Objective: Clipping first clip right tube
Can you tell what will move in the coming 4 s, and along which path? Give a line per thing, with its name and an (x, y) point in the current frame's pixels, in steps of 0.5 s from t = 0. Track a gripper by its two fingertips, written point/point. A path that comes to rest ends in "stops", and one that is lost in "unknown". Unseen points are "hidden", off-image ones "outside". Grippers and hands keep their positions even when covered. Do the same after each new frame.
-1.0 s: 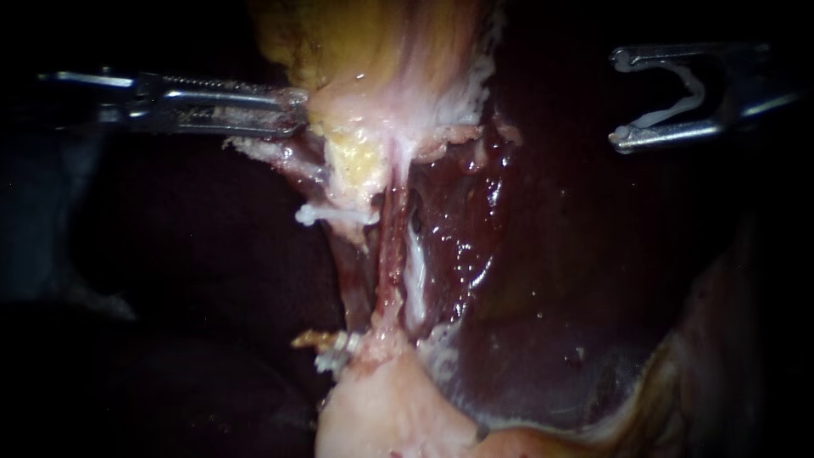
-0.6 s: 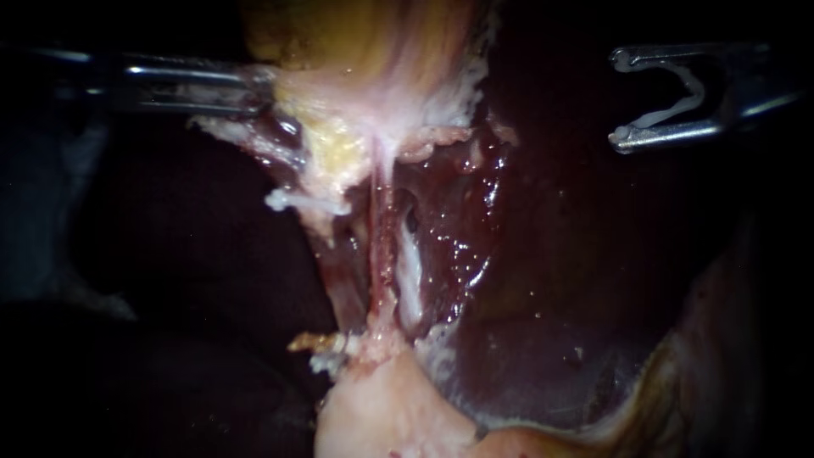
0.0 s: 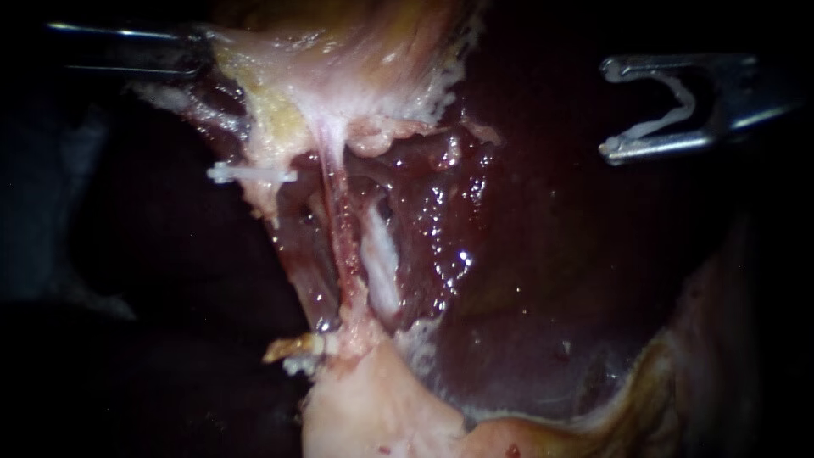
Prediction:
white surgical clip: (658, 108) (558, 210) (462, 277) (392, 291) (360, 302) (353, 332) (340, 353) (338, 346) (342, 345)
right gripper: (604, 70)/(603, 151) (506, 172)/(506, 257) (421, 251)/(416, 321) (353, 268)/(347, 332) (318, 280)/(309, 347) (305, 311)/(301, 382) (291, 336)/(294, 387) (290, 340)/(290, 362) (294, 340)/(295, 361)

